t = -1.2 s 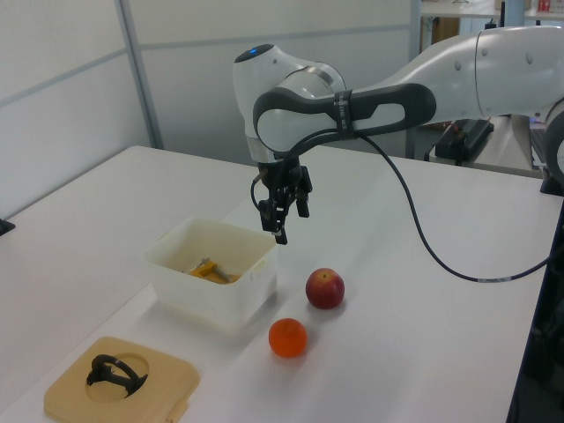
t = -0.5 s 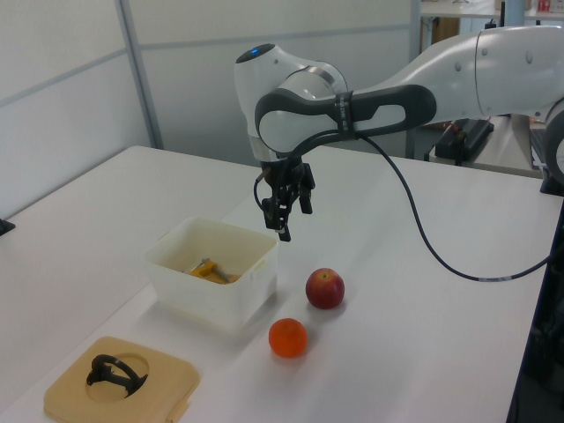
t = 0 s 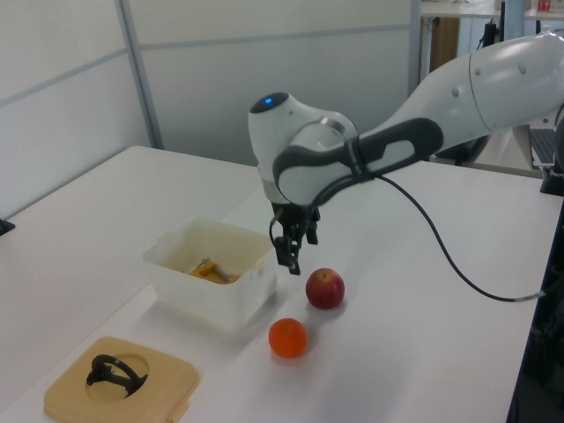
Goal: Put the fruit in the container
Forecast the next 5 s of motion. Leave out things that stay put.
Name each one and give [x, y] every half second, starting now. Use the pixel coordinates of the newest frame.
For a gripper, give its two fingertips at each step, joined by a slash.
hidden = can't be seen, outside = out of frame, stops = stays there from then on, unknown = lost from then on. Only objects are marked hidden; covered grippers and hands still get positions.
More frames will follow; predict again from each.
red apple: [325, 288] [326, 287] [325, 281] [304, 256] [258, 214] [229, 247] [241, 272] [241, 276] [241, 276] hidden [241, 276]
orange fruit: [287, 338] [287, 338] [287, 338] [287, 338] [287, 338] [287, 338] [287, 338] [287, 337] [286, 337] [283, 332] [261, 280]
gripper: [313, 245]/[296, 273] [337, 260]/[325, 292] [337, 268]/[329, 297] [317, 245]/[304, 271] [274, 195]/[253, 215] [244, 236]/[221, 255] [296, 230]/[275, 256] [313, 276]/[301, 307] [302, 309]/[297, 344] [290, 317]/[288, 348] [271, 270]/[263, 299]

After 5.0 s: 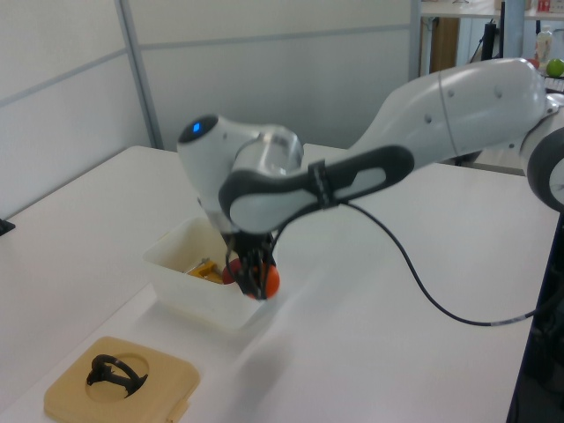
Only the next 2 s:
orange fruit: [261, 280] [220, 230] [183, 274] stops
gripper: [271, 270]/[263, 299] [235, 224]/[213, 244] [265, 234]/[242, 260] [309, 213]/[295, 239] [309, 213]/[295, 239]

